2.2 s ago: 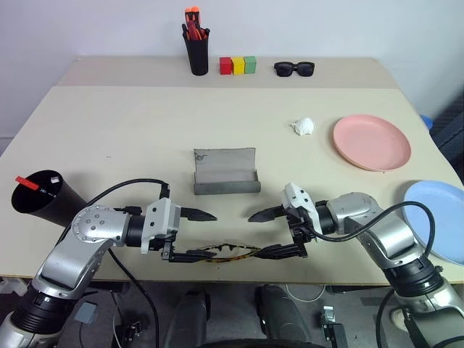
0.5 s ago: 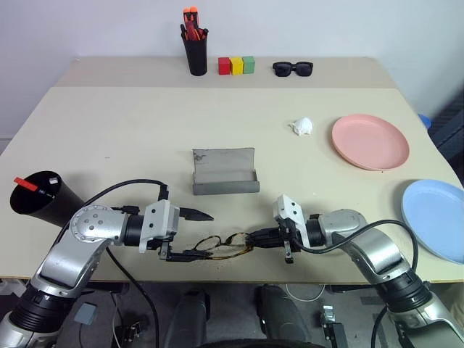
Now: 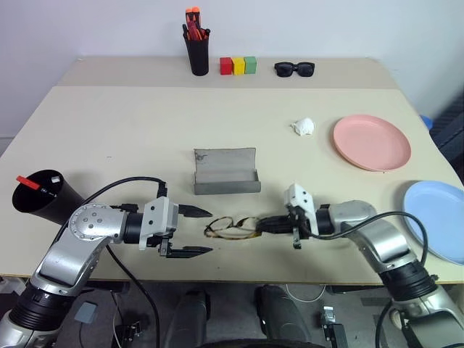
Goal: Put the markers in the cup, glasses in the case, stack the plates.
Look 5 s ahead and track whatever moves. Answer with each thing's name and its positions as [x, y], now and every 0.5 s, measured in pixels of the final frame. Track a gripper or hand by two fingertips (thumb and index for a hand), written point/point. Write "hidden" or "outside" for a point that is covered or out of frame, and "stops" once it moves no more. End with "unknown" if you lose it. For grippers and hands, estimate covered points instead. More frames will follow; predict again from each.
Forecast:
tortoiseshell eyeglasses: [233, 228] [273, 192] [302, 149] [312, 153] [316, 161] [319, 169] [317, 170] [315, 169] [312, 168] [310, 169] [301, 161]
left gripper: [213, 215]/[213, 249] [212, 212]/[214, 246] [212, 207]/[214, 240] [213, 208]/[214, 240] [212, 209]/[215, 241] [212, 207]/[215, 240] [211, 207]/[214, 240] stops
right gripper: [256, 223]/[256, 228] [296, 191]/[294, 194] [326, 149]/[324, 153] [342, 149]/[328, 159] [355, 152]/[325, 171] [338, 136]/[314, 162] [327, 137]/[314, 163] [315, 152]/[308, 175] [317, 158]/[312, 174] [310, 162]/[310, 165] [304, 153]/[303, 156]

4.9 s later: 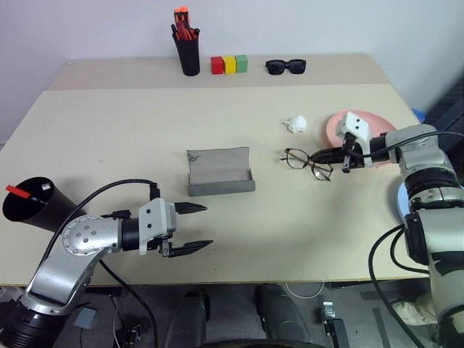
tortoiseshell eyeglasses: [307, 164] [276, 151] [242, 159] [232, 163] [223, 166] [221, 170] [223, 173] stops
left gripper: [207, 208]/[213, 241] [207, 210]/[214, 242] [181, 193]/[199, 217] [175, 203]/[196, 225] [174, 213]/[196, 234] [176, 216]/[197, 238] [176, 215]/[198, 236] [176, 210]/[199, 230] [150, 128]/[153, 132] [172, 116]/[173, 120] [206, 146]/[208, 149]
right gripper: [310, 156]/[310, 159] [279, 143]/[279, 146] [246, 151]/[246, 154] [236, 155]/[236, 159] [226, 159]/[226, 162] [222, 160]/[222, 168] [223, 155]/[222, 175] [224, 149]/[220, 178] [273, 140]/[262, 167] [295, 165]/[281, 194] [299, 161]/[281, 189]

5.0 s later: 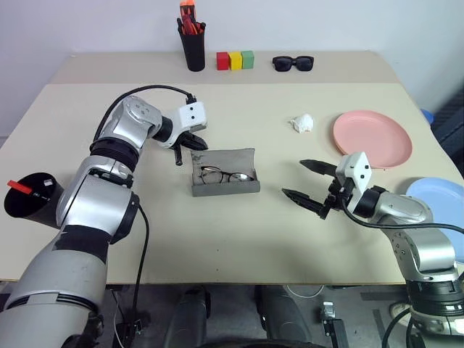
gray glasses case: [223, 173] [225, 186] stops
blue plate: [442, 220] [442, 220] [442, 220] [442, 219] [443, 218] [422, 178] [396, 133] [380, 137] [366, 141] stops
left gripper: [206, 146]/[208, 149] [215, 166]/[217, 169] [243, 162]/[248, 175] [274, 172]/[279, 203] [276, 181]/[275, 219] [272, 176]/[275, 213] [267, 170]/[273, 207] [258, 169]/[267, 203] [247, 164]/[260, 197] [233, 163]/[249, 194] [225, 159]/[243, 190]
right gripper: [299, 161]/[281, 189] [315, 155]/[292, 179] [365, 166]/[336, 179] [409, 198]/[384, 202] [406, 208]/[396, 212] [389, 177]/[385, 181] [365, 140]/[362, 144] [334, 125]/[318, 133] [302, 118]/[277, 129] [300, 122]/[277, 129] [296, 127]/[286, 130]

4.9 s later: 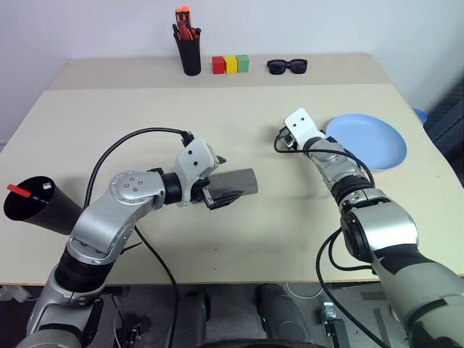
crumpled white paper ball: hidden [297, 125] [297, 125] [297, 125] [296, 125] [295, 125] [292, 124] [291, 124] stops
left gripper: [226, 160]/[244, 191] [222, 154]/[240, 185] [220, 150]/[240, 178] [217, 149]/[238, 177] [209, 151]/[233, 178] [206, 151]/[230, 178] [208, 151]/[231, 178] [202, 150]/[227, 177] stops
right gripper: [294, 127]/[284, 130] [303, 126]/[295, 129] [313, 122]/[292, 125] [308, 122]/[282, 127] [303, 124]/[276, 130] [301, 125]/[272, 131] [311, 119]/[283, 123] [308, 120]/[283, 124] [303, 124]/[280, 130] [301, 125]/[282, 131] [297, 128]/[291, 130]

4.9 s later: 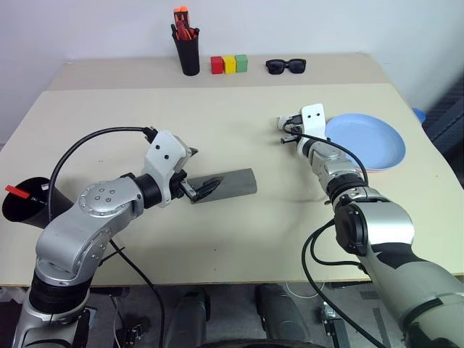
crumpled white paper ball: [288, 123] [288, 123] [288, 123] [288, 123] [288, 123] hidden hidden [307, 133] [307, 133] [309, 135] hidden
left gripper: [199, 151]/[223, 177] [200, 149]/[225, 175] [199, 147]/[225, 172] [196, 148]/[223, 172] [193, 149]/[221, 174] [191, 149]/[219, 173] [193, 148]/[220, 173] [198, 149]/[224, 173] [199, 146]/[225, 171] [200, 146]/[226, 172] [209, 147]/[233, 173]
right gripper: [297, 128]/[291, 130] [298, 127]/[287, 131] [298, 127]/[283, 132] [296, 128]/[279, 133] [296, 128]/[278, 134] [297, 130]/[279, 138] [302, 129]/[281, 135] [313, 125]/[289, 129] [315, 128]/[292, 132] [314, 131]/[301, 134] [348, 119]/[340, 121]
human hand: outside outside outside outside outside [307, 104]/[300, 109] [321, 104]/[315, 109] [335, 112]/[323, 103] outside outside outside

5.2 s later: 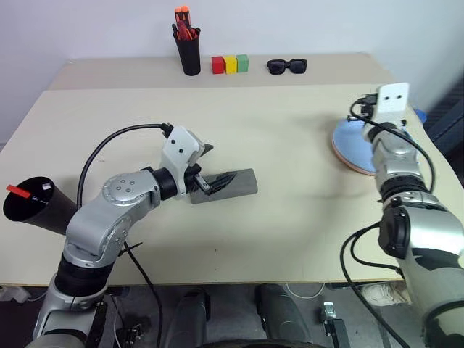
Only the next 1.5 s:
left gripper: [214, 146]/[237, 173] [221, 149]/[243, 175] [199, 142]/[225, 165] [178, 183]/[205, 208]
right gripper: [372, 109]/[364, 112] [385, 123]/[362, 124] [357, 117]/[327, 130] [362, 175]/[337, 196]

